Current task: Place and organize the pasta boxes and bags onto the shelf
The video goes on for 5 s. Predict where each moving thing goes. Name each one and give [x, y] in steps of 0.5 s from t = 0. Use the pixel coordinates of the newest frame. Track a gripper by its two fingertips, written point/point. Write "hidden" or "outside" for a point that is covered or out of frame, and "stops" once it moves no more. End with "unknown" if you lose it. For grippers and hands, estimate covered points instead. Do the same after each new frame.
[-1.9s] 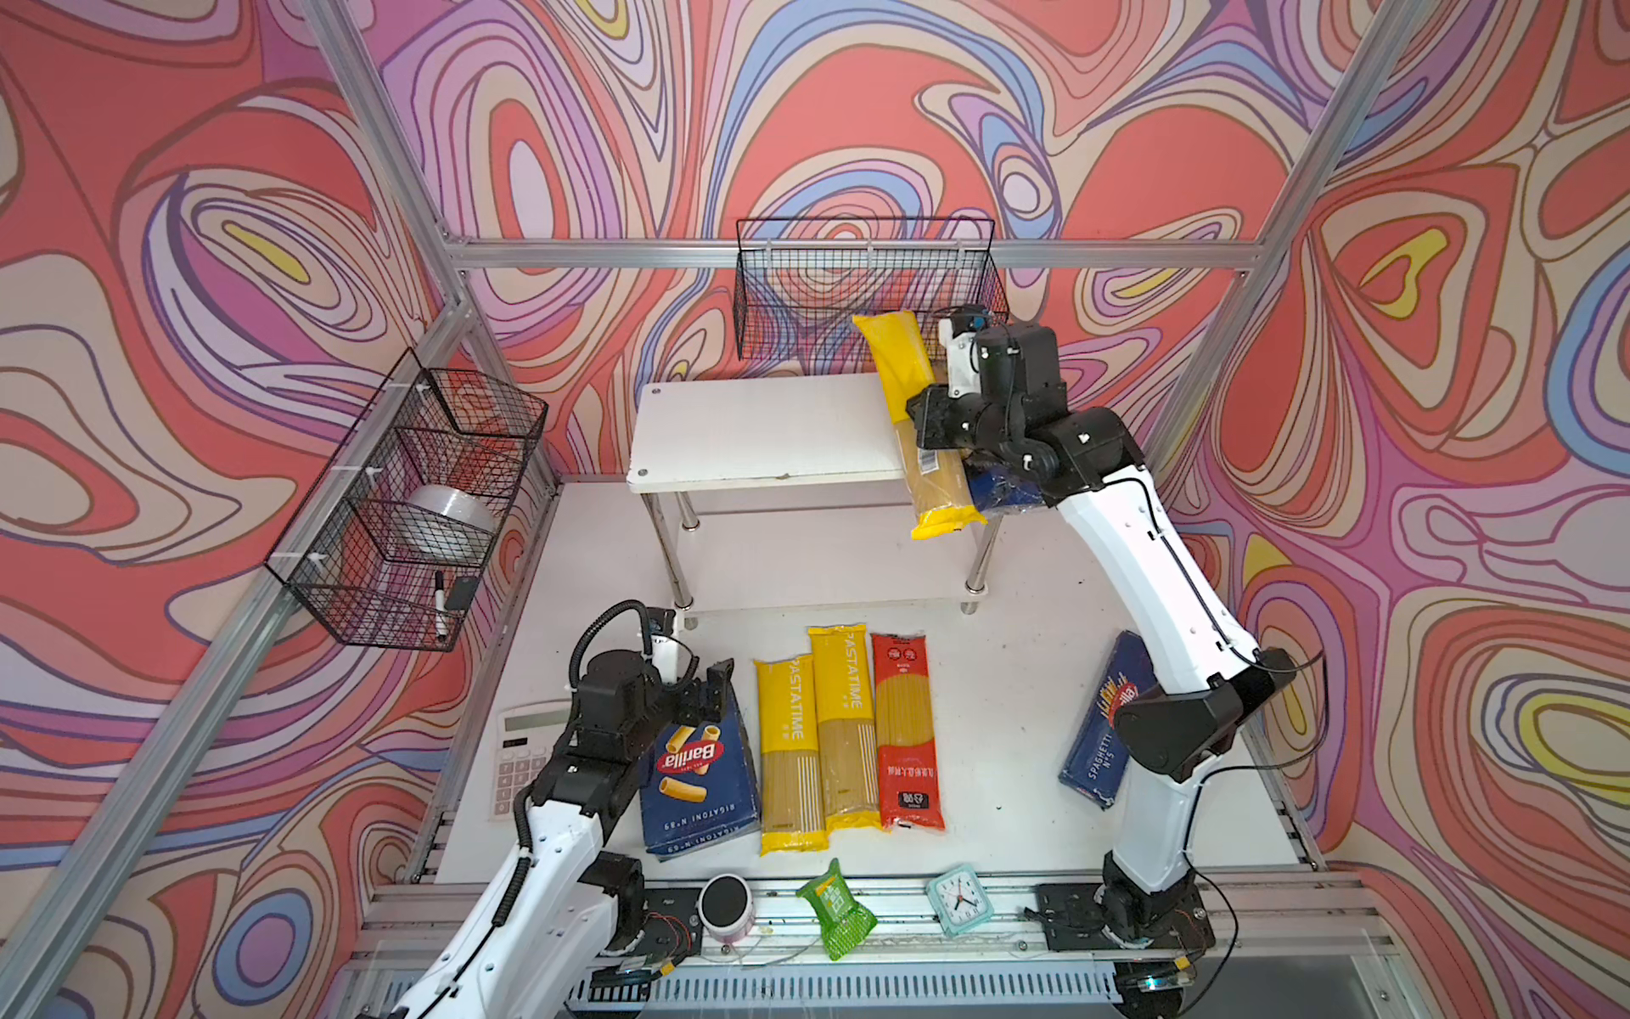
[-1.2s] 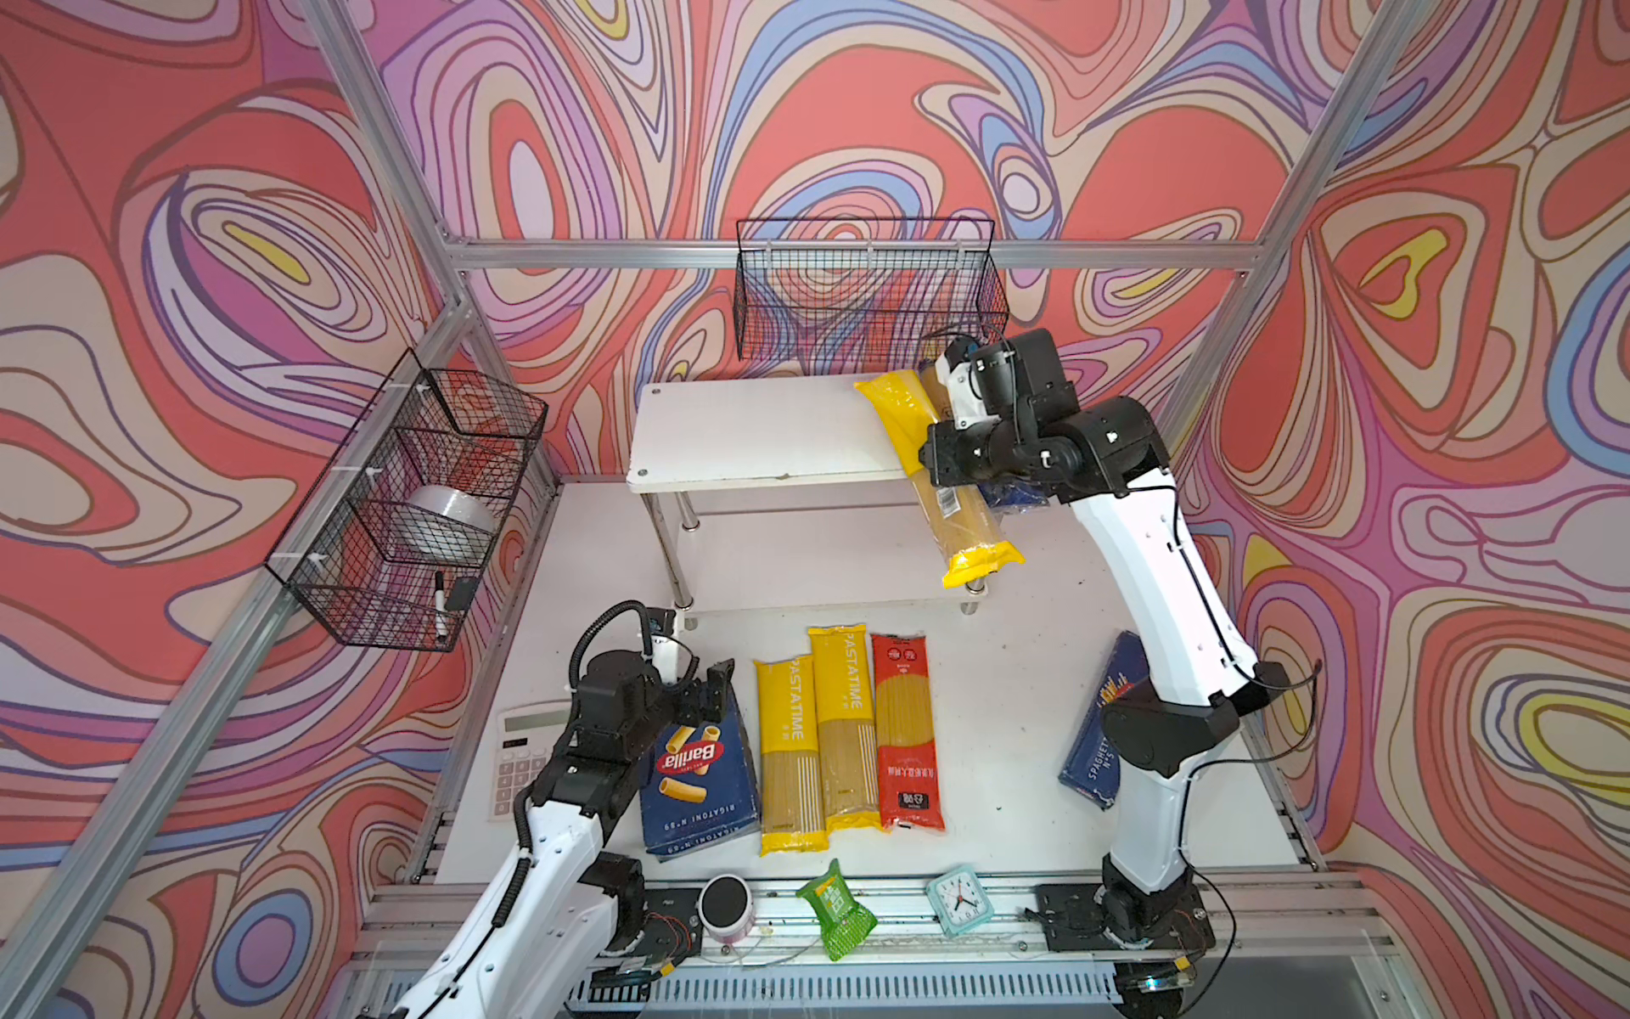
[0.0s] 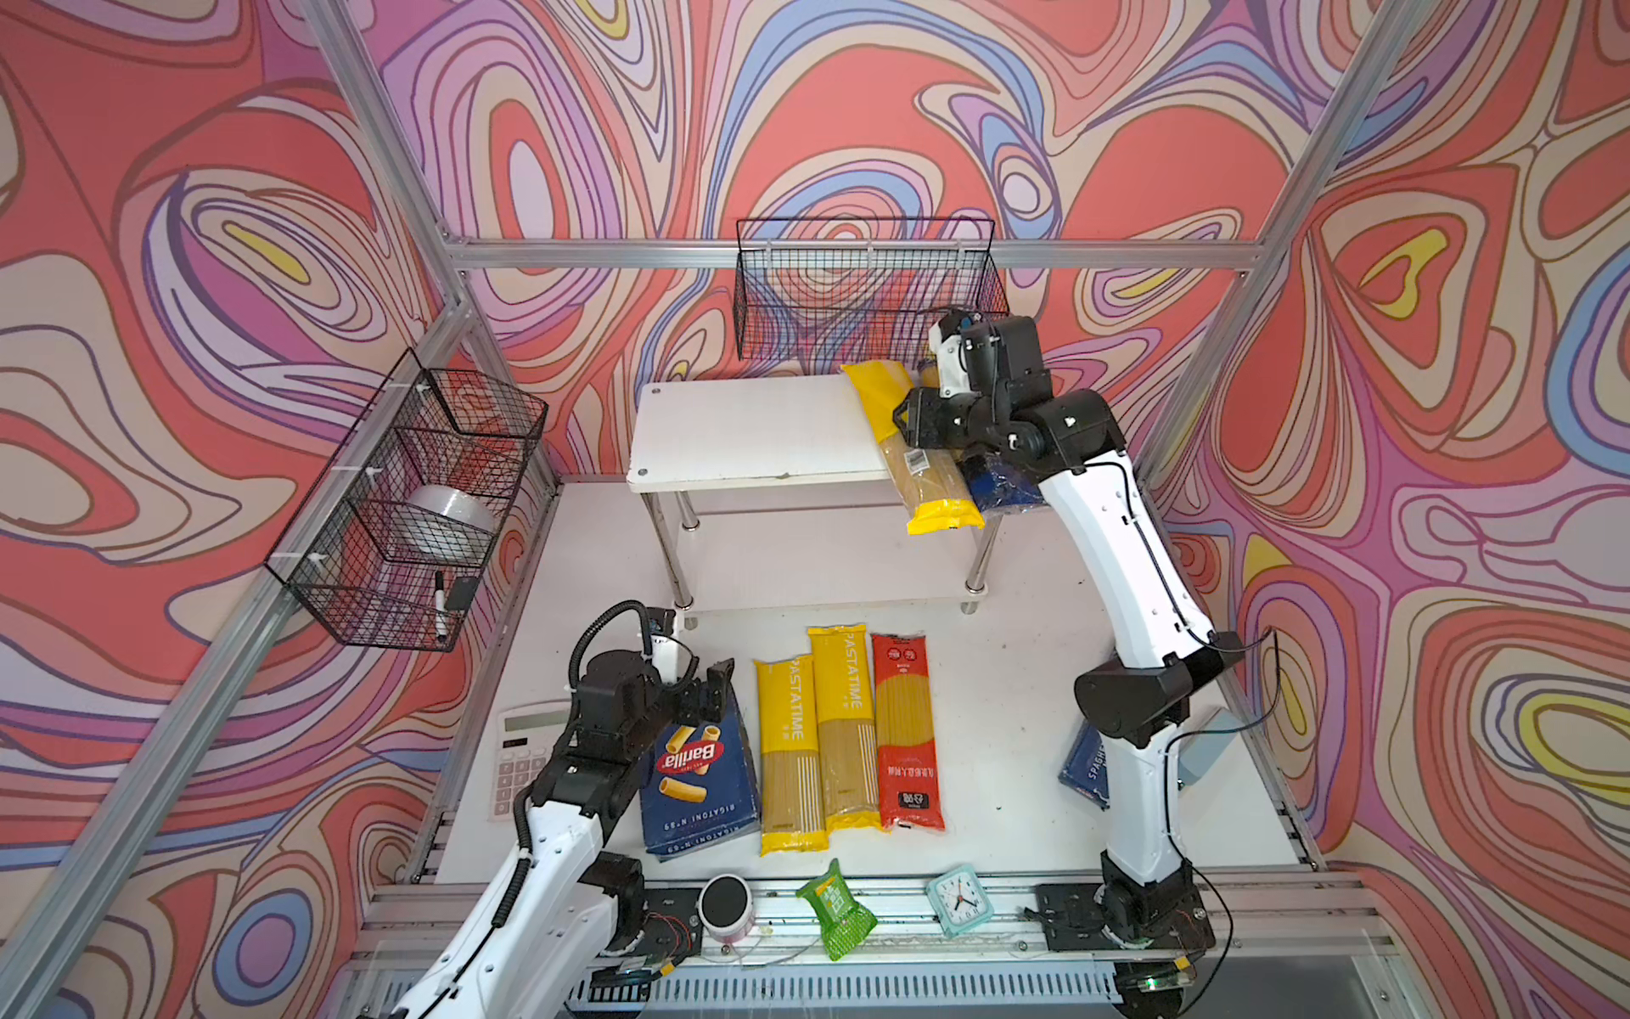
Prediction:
robot's left gripper: [669, 651]/[731, 663] [669, 651]/[731, 663] [669, 651]/[731, 663] [670, 653]/[732, 664] [670, 653]/[733, 665] [671, 653]/[733, 665] [671, 652]/[733, 664] [671, 652]/[733, 664] [674, 646]/[736, 658] [683, 671]/[740, 682] [682, 687]/[738, 696]
robot's right gripper: [897, 415]/[924, 414] [912, 402]/[941, 401] [944, 442]/[971, 432] [941, 508]/[963, 501] [948, 516]/[961, 513] [944, 530]/[948, 529] [916, 515]/[919, 515] [898, 507]/[902, 506] [916, 544]/[932, 534] [932, 646]/[952, 635] [934, 693]/[963, 686]

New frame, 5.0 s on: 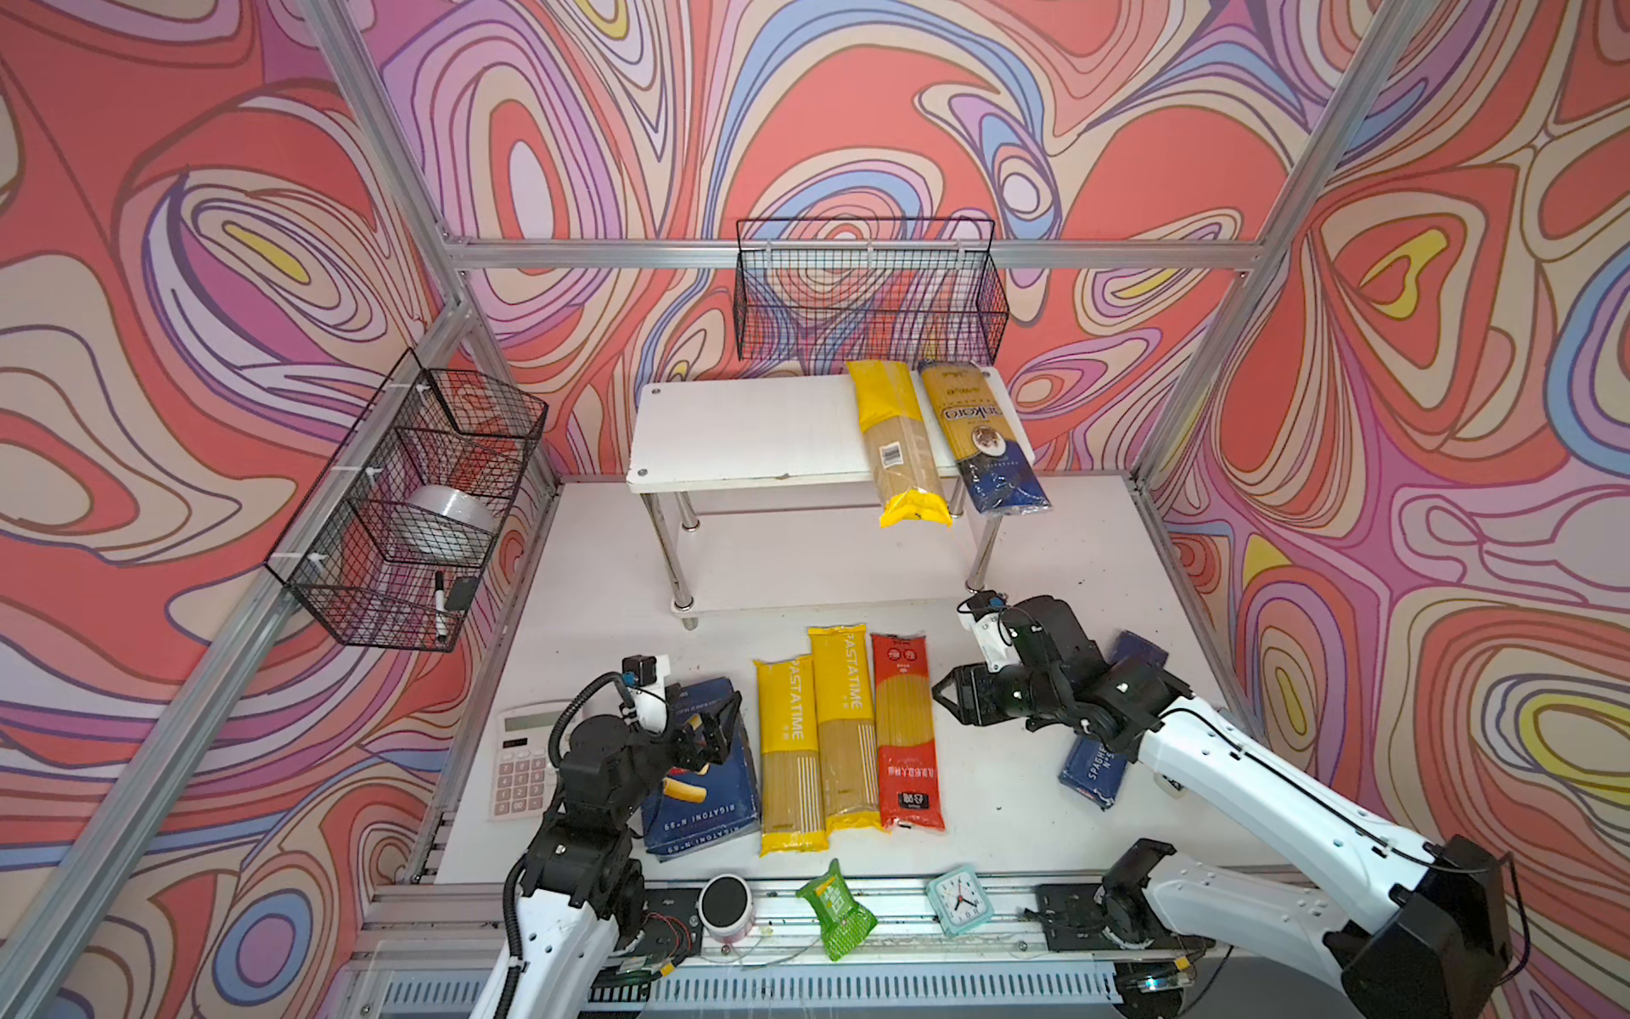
narrow blue Barilla spaghetti box: [1113, 718] [1113, 718] [1113, 718] [1113, 718] [1113, 718] [1113, 718] [1110, 718] [1072, 711] [1059, 709] [1043, 716] [1034, 716]
robot's right gripper: [934, 693]/[963, 686] [931, 695]/[965, 691] [919, 699]/[955, 699] [961, 697]/[1019, 705] [1049, 661]/[1109, 684] [1093, 661]/[1148, 696] [1086, 666]/[1139, 700] [1038, 655]/[1089, 680] [1029, 680]/[1086, 706] [1011, 712]/[1069, 730] [1010, 712]/[1073, 735]

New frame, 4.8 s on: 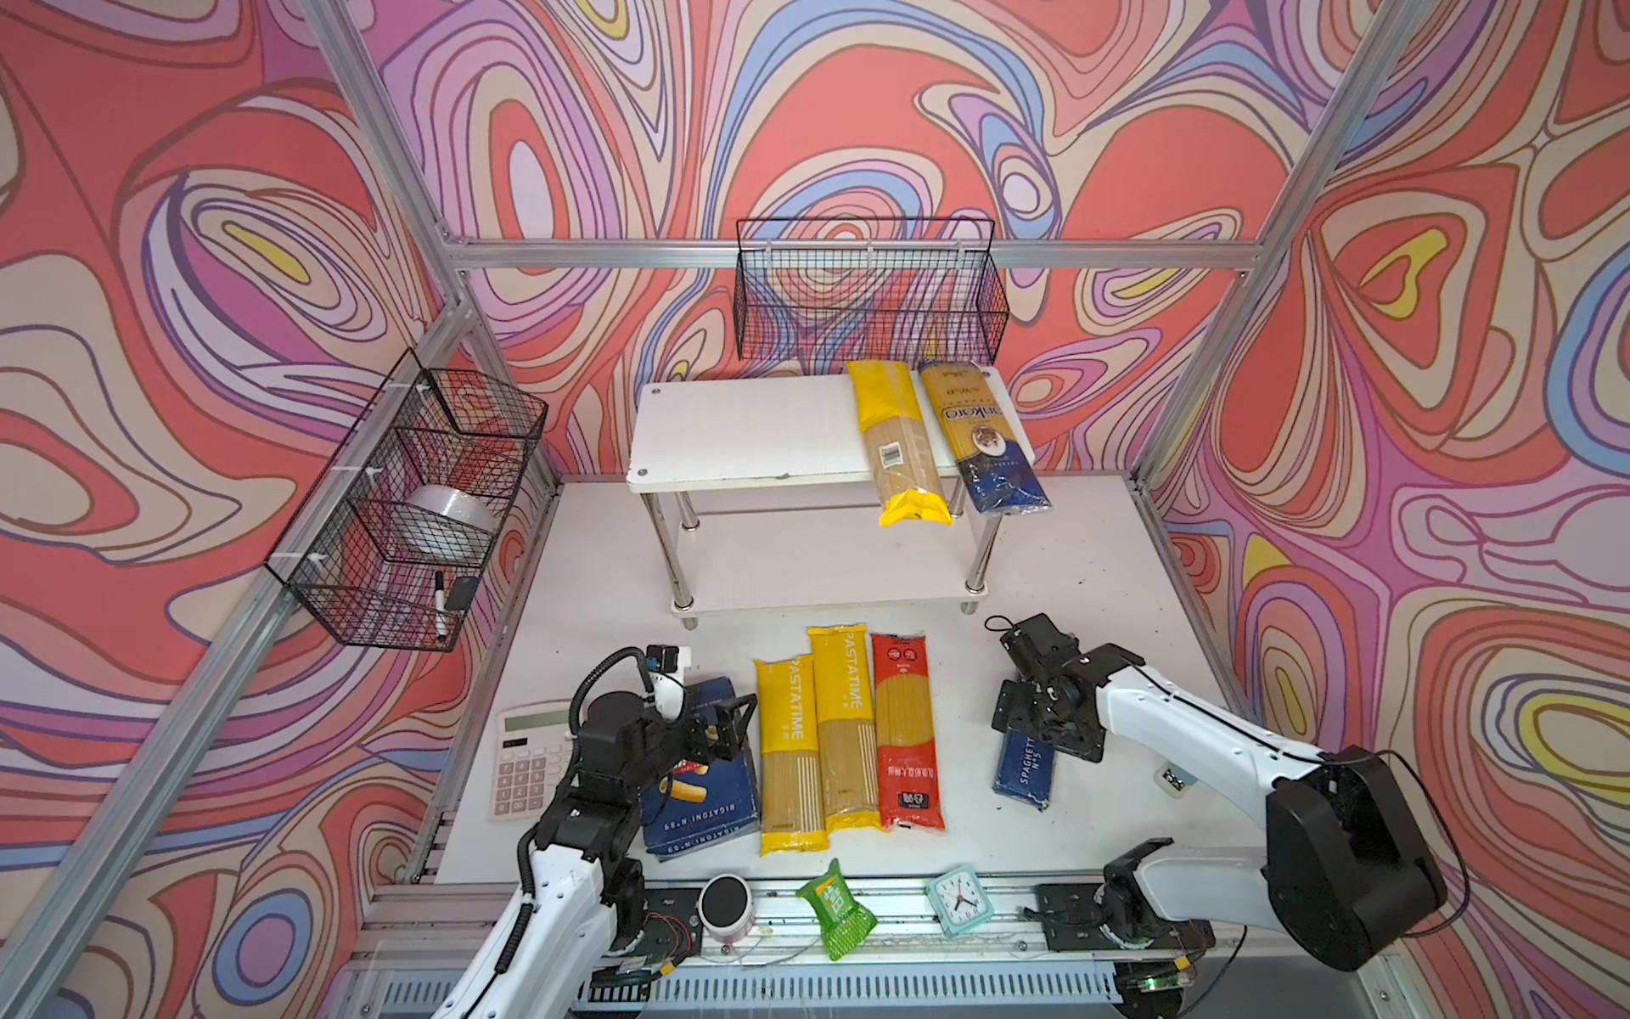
narrow blue Barilla spaghetti box: [1034, 716] [1034, 716] [1034, 716] [1030, 710] [1023, 712] [1002, 697] [963, 673] [904, 659] [876, 625] [846, 574] [823, 527]
robot's right gripper: [1007, 722]/[1070, 741] [1004, 724]/[1062, 747] [1000, 732]/[1055, 751] [1009, 728]/[1039, 739] [1009, 731]/[1028, 737] [998, 702]/[1016, 705] [954, 700]/[971, 697] [897, 691]/[913, 682] [880, 649]/[896, 639] [848, 609]/[866, 600] [822, 565]/[841, 557]

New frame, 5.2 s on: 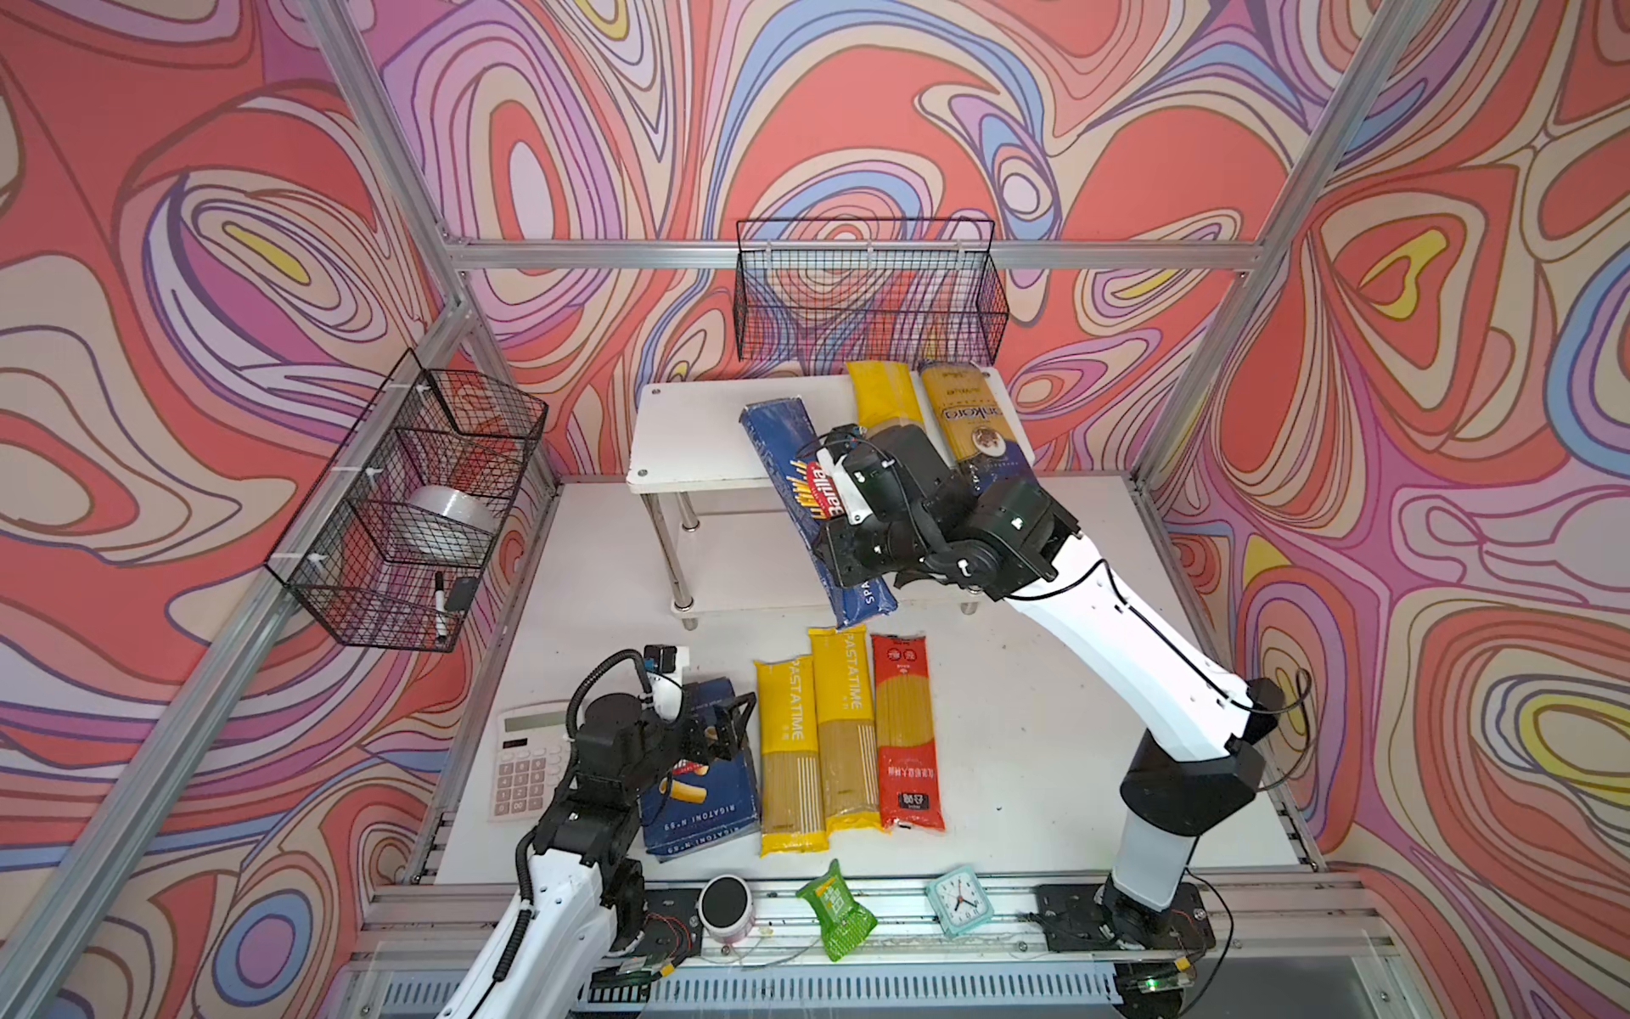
narrow blue Barilla spaghetti box: [818, 512] [810, 470] [824, 442] [828, 425] [823, 435] [820, 443] [820, 443] [819, 443] [811, 438] stops
robot's right gripper: [816, 545]/[836, 538] [812, 507]/[832, 501] [819, 471]/[839, 467] [819, 455]/[842, 452] [809, 426]/[846, 424] [812, 453]/[848, 441] [854, 515]/[871, 505] [847, 520]/[859, 514] [829, 512]/[840, 506] [800, 513]/[813, 505] [873, 546]/[894, 532]

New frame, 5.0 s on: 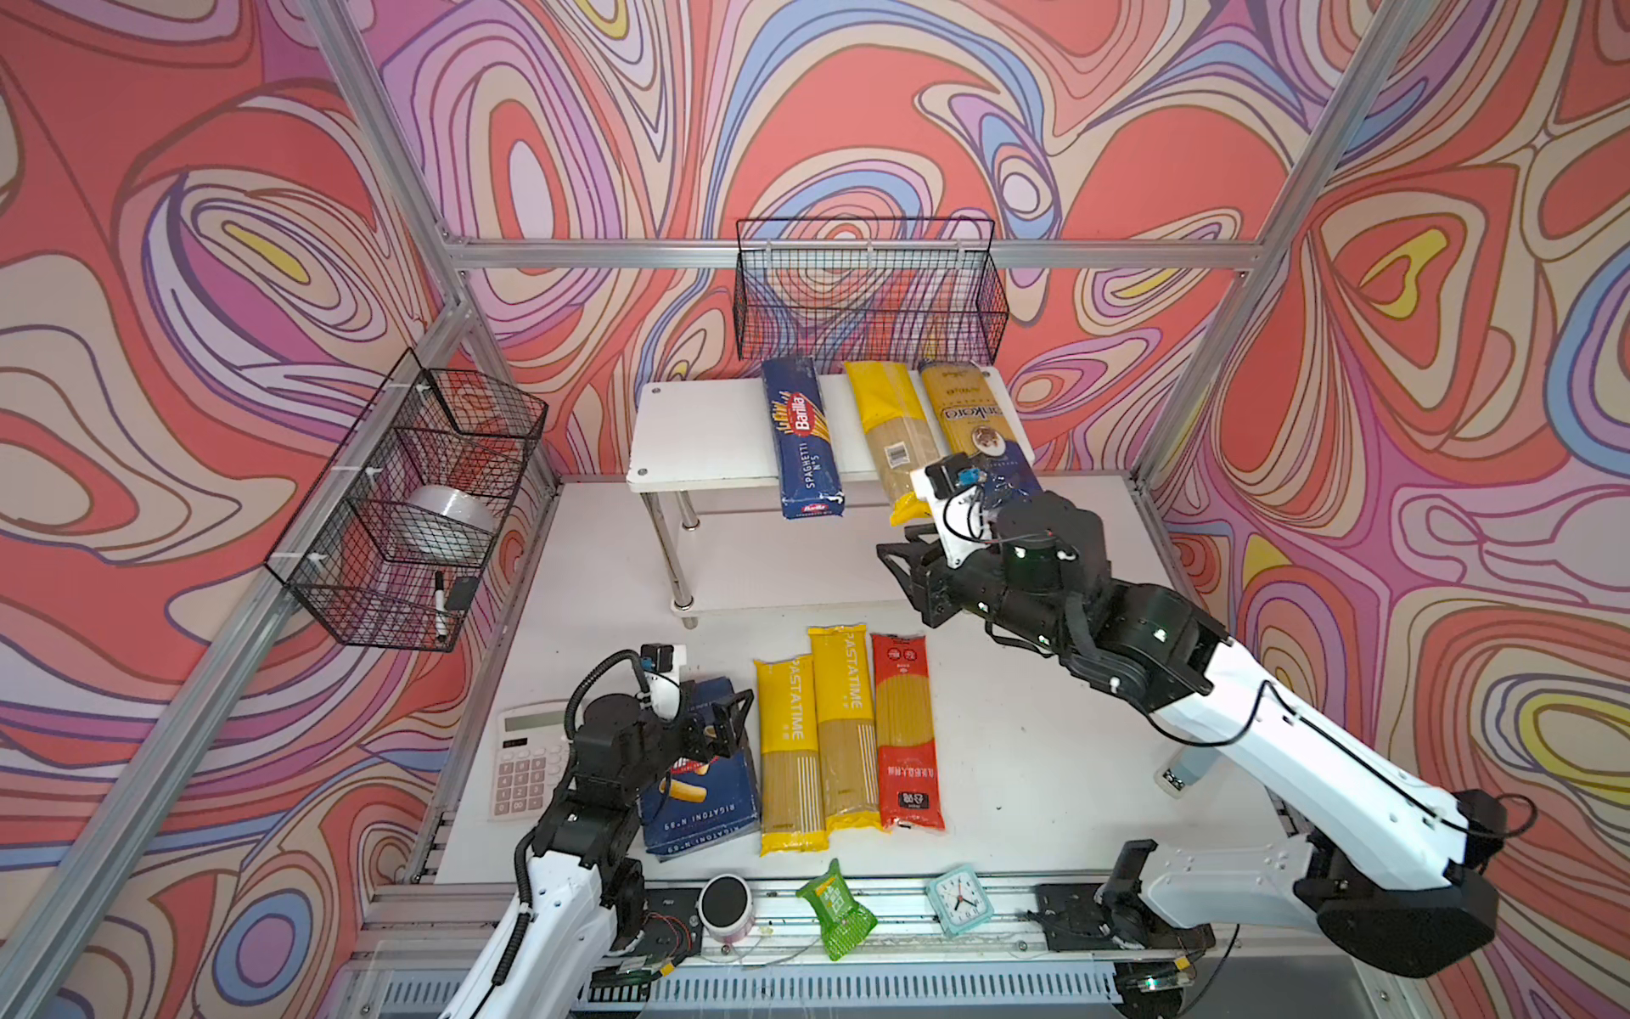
robot's left gripper: [697, 684]/[750, 695] [673, 662]/[734, 669] [663, 671]/[726, 678] stops
robot's right gripper: [879, 550]/[901, 536] [916, 652]/[949, 636] [913, 716]/[962, 707] [893, 733]/[948, 724] [881, 733]/[936, 723] [891, 739]/[947, 731] [892, 733]/[946, 721] [892, 748]/[947, 734] [883, 740]/[939, 729] [892, 739]/[937, 730] [898, 737]/[934, 731]

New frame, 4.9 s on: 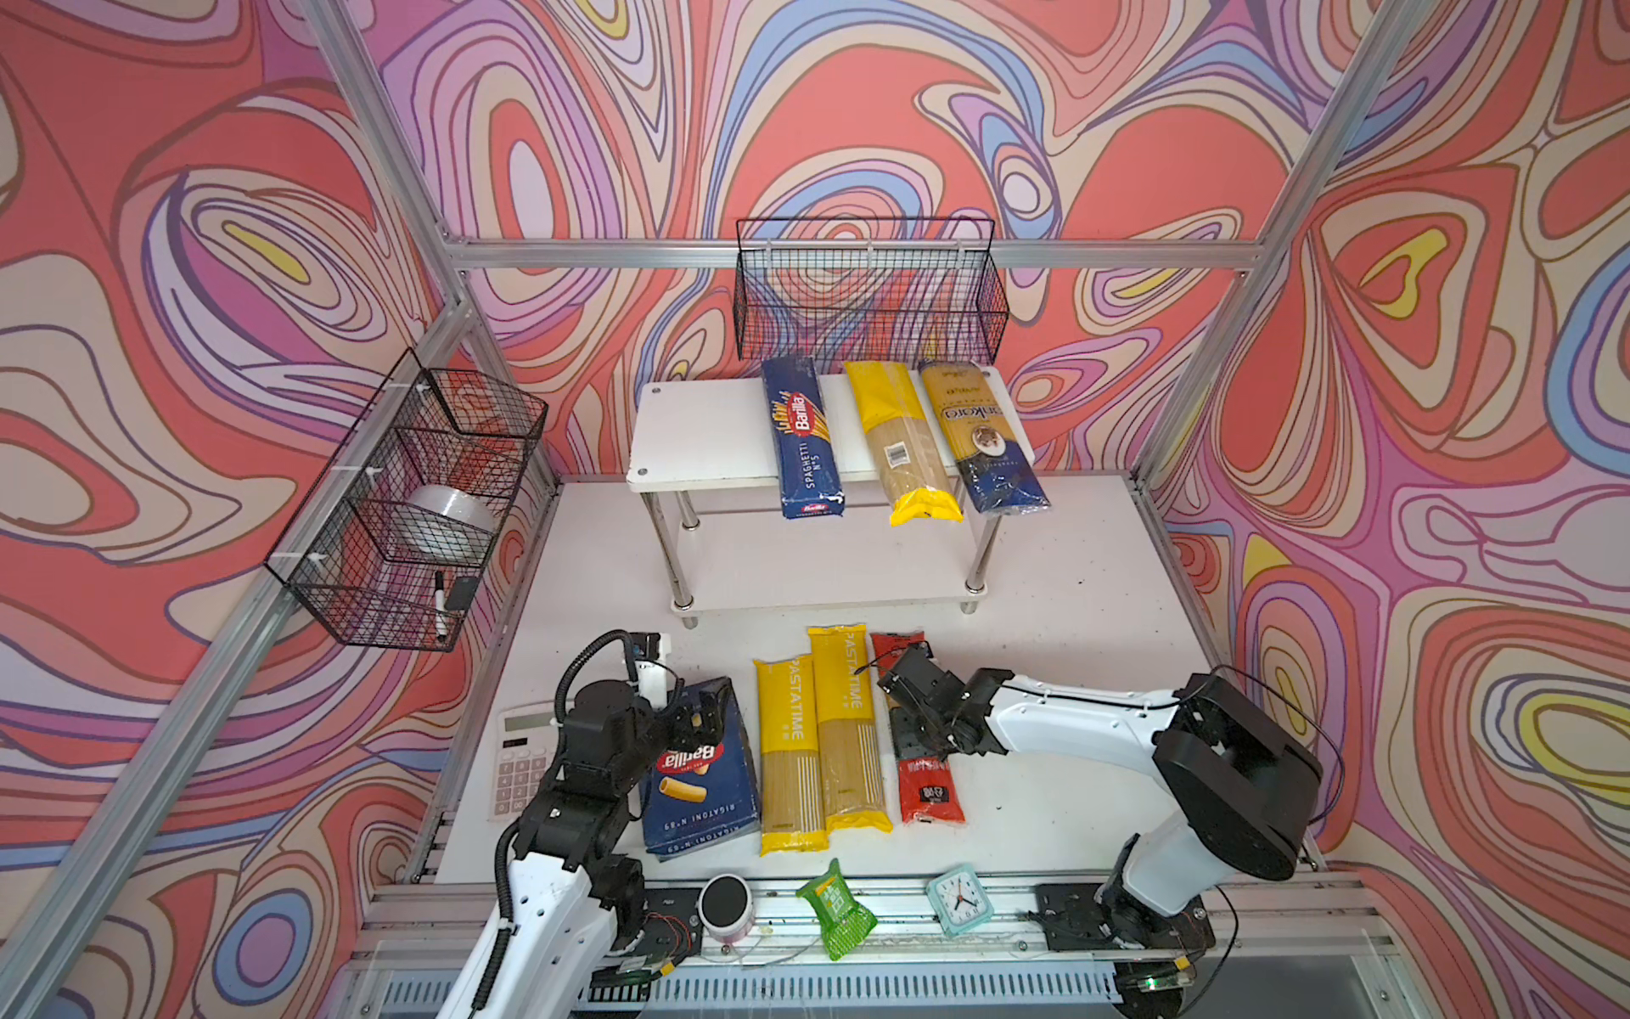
red spaghetti bag: [917, 729] [915, 725] [910, 709] [890, 692] [849, 679] [787, 647] [734, 604] [697, 555] [686, 511] [695, 463] [705, 436]
robot's right gripper: [898, 737]/[934, 731] [903, 734]/[928, 730] [910, 729]/[923, 727] [888, 696]/[899, 693] [844, 684]/[854, 679] [789, 678]/[799, 670] [730, 613]/[741, 605] [699, 572]/[711, 564] [702, 529]/[713, 521] [699, 479]/[711, 473] [714, 451]/[726, 445]

